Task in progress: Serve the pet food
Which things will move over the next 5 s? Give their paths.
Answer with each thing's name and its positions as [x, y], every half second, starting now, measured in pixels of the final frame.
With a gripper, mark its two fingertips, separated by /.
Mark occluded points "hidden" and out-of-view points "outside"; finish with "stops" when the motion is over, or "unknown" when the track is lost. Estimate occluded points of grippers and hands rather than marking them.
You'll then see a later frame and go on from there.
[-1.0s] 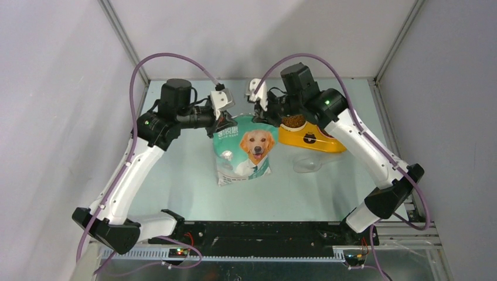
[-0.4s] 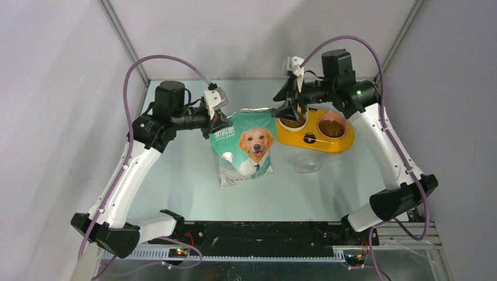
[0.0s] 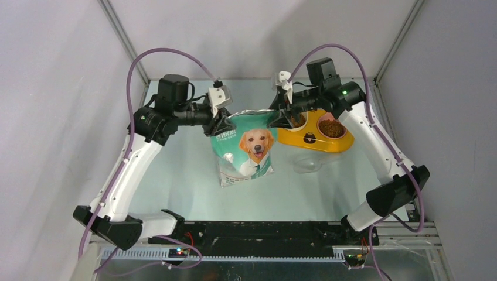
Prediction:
robot's left gripper: [234, 119]/[237, 127] [246, 116]/[247, 121] [247, 121]/[247, 121] [245, 122]/[246, 125] [250, 122]/[250, 122] [239, 126]/[239, 129] [231, 127]/[231, 127] [218, 128]/[218, 128] stops
robot's right gripper: [267, 125]/[266, 114] [262, 117]/[262, 117] [262, 121]/[263, 111] [259, 120]/[259, 120] [252, 126]/[252, 121] [251, 121]/[251, 121] [241, 131]/[240, 127] [237, 124]/[237, 123] [227, 126]/[227, 124] [234, 122]/[233, 121] [258, 115]/[258, 115]

